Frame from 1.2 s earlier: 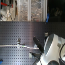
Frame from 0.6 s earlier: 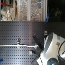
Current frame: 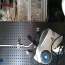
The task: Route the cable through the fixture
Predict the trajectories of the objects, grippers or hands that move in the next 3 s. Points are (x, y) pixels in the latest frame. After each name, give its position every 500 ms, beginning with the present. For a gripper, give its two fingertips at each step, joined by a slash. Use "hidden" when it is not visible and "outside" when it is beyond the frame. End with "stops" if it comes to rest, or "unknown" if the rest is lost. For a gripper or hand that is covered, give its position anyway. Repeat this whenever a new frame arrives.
white cable: (32, 43) (31, 43) (31, 43) (30, 43) stops
robot's right gripper: (38, 27)/(38, 27) (35, 27)/(36, 26) (35, 26)/(35, 25) (33, 26)/(33, 25) (32, 25)/(32, 24) (32, 25)/(32, 25) (31, 24)/(32, 24)

